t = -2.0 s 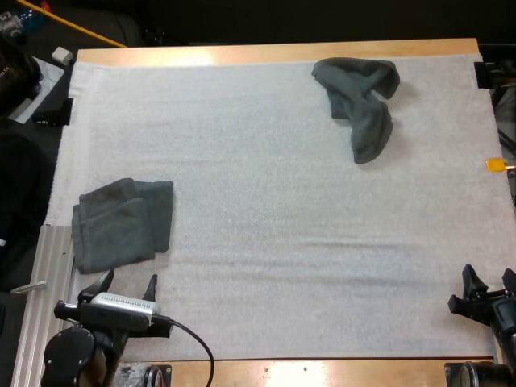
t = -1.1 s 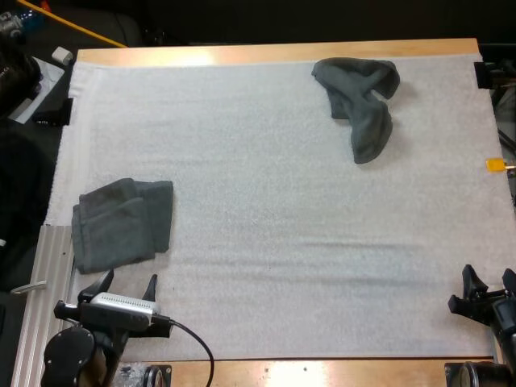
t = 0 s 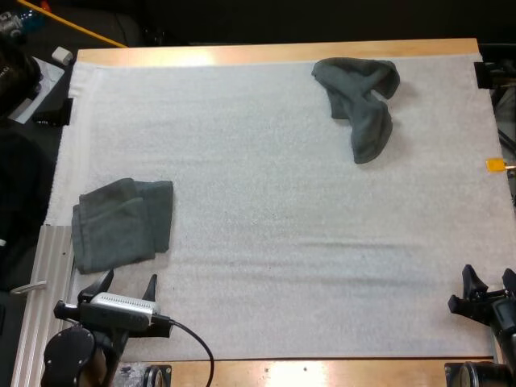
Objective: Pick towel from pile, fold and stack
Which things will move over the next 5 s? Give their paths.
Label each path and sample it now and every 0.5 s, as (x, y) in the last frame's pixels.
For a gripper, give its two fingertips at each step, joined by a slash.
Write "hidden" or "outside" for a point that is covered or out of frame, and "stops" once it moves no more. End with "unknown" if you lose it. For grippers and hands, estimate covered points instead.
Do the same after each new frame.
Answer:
left gripper: (112, 269)/(155, 274) (112, 269)/(155, 274) (112, 269)/(155, 274) (112, 269)/(155, 274) (112, 269)/(155, 274) (112, 269)/(155, 274) (113, 269)/(156, 274) (143, 255)/(182, 273) (168, 243)/(204, 272) (173, 239)/(208, 268) (173, 238)/(208, 267)
right gripper: (468, 265)/(508, 269) (468, 265)/(508, 269) (468, 265)/(508, 269) (468, 265)/(508, 269) (468, 265)/(508, 269) (468, 265)/(508, 269) (468, 264)/(507, 268) (453, 251)/(490, 250) (438, 231)/(472, 225) (415, 183)/(443, 181) (379, 157)/(398, 151)

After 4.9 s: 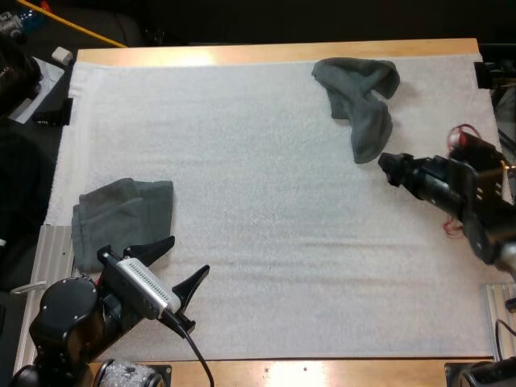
dark gray towel: (359, 100) (359, 100) (358, 100) (355, 99) (344, 114) (327, 157) (313, 201) (305, 223) (306, 215) stops
right gripper: (381, 159)/(402, 156) (368, 147)/(383, 133) (358, 140)/(367, 122) (350, 132)/(353, 126) (337, 137)/(340, 131) (332, 164)/(335, 157) (326, 196)/(329, 188) (320, 204)/(328, 190) (323, 200)/(333, 177) (336, 234)/(338, 210) (310, 272)/(320, 248)

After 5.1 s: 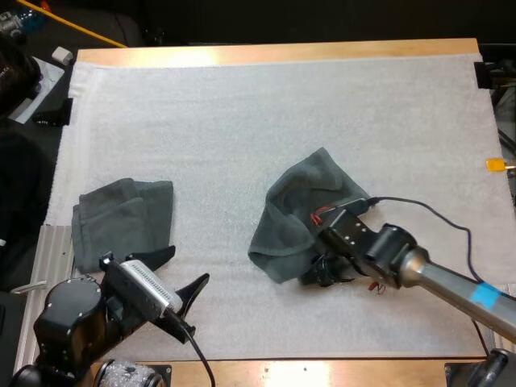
dark gray towel: (306, 215) (306, 215) (297, 203) (288, 191) (282, 185) (290, 202) stops
left gripper: (174, 248)/(208, 275) (176, 267)/(207, 293) (176, 269)/(207, 295) (176, 272)/(207, 297) (176, 274)/(207, 299) (176, 274)/(207, 299) (176, 272)/(207, 297) (174, 289)/(205, 313) stops
right gripper: (302, 280)/(315, 256) (293, 270)/(306, 253) (282, 249)/(291, 236) (270, 228)/(276, 219) (266, 215)/(270, 206) (287, 235)/(299, 213) (306, 263)/(317, 241) (303, 289)/(306, 270) (304, 281)/(306, 275) (303, 286)/(311, 273) (305, 288)/(311, 275)

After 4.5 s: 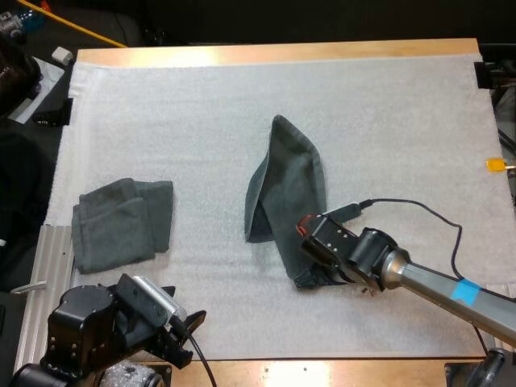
dark gray towel: (290, 202) (290, 202) (290, 202) (290, 202) (295, 206) (303, 213) (306, 215) stops
left gripper: (174, 288)/(205, 312) (174, 287)/(205, 311) (175, 286)/(205, 310) (175, 286)/(206, 310) (176, 284)/(206, 308) (188, 272)/(218, 297) (215, 253)/(244, 278) (252, 247)/(276, 272) (264, 246)/(285, 266) (268, 249)/(281, 265) (272, 258)/(276, 262)
right gripper: (303, 286)/(311, 273) (305, 288)/(311, 275) (307, 289)/(310, 277) (309, 287)/(311, 280) (323, 288)/(325, 284) (342, 292)/(343, 288) stops

